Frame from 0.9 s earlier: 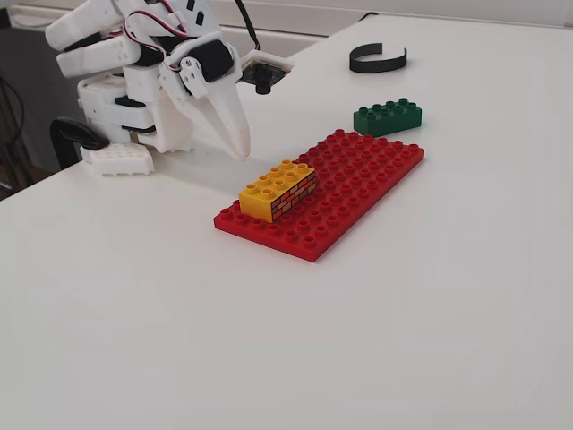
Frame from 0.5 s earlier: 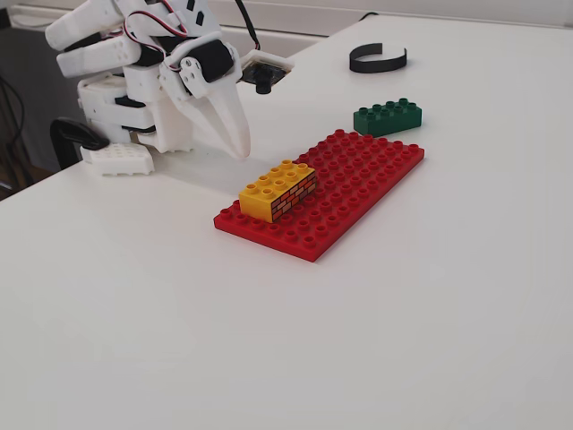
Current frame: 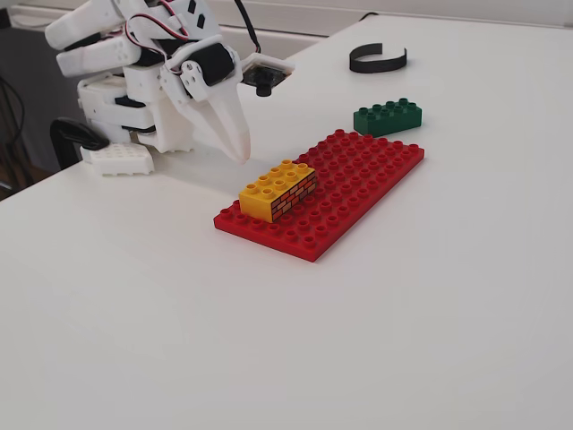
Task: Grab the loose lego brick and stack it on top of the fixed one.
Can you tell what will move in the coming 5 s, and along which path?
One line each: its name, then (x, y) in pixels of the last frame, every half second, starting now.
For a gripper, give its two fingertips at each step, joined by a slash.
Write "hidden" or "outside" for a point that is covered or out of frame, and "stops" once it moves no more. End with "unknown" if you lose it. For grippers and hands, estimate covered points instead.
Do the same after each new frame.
green lego brick: (388, 117) (388, 117) (388, 117) (388, 117) (388, 117) (388, 117) (387, 117) (385, 116) (381, 115) (389, 13) (269, 43)
white robot gripper: (241, 164)/(245, 162) (266, 107)/(271, 105) (284, 49)/(289, 47) outside outside outside (376, 89)/(405, 103) (373, 102)/(393, 118) (368, 113)/(381, 131) (380, 8)/(415, 14) (244, 47)/(285, 57)

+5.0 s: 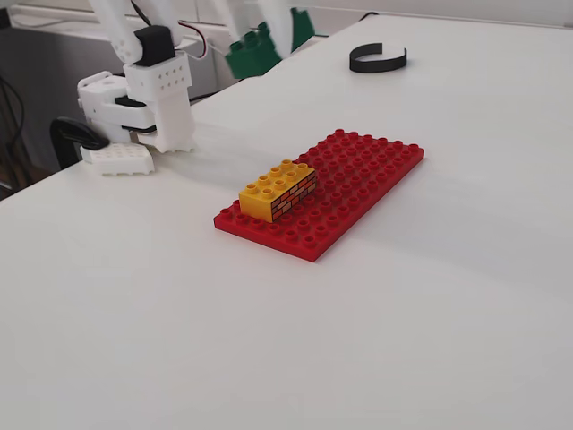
green lego brick: (269, 43) (263, 99) (256, 145) (263, 156) (276, 156) (272, 162) (269, 168) stops
white robot gripper: (244, 47)/(285, 57) (237, 103)/(281, 117) (231, 148)/(276, 164) (239, 159)/(283, 175) (252, 159)/(296, 175) (248, 164)/(292, 180) (245, 168)/(287, 186) (245, 170)/(287, 188) (249, 167)/(302, 186) (248, 165)/(317, 182) (247, 150)/(308, 158)

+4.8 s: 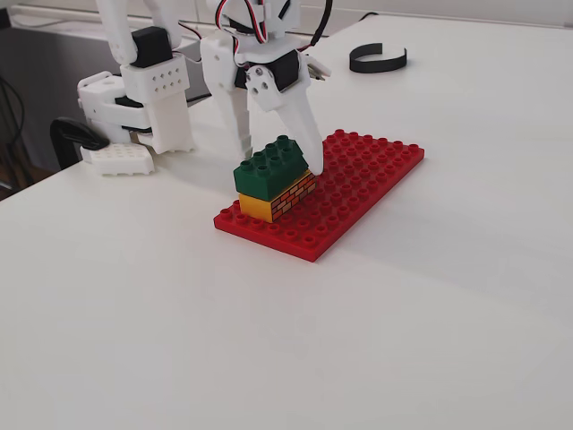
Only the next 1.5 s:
white robot gripper: (247, 162)/(318, 174) (247, 132)/(293, 135) (248, 102)/(268, 97) (248, 83)/(252, 73)

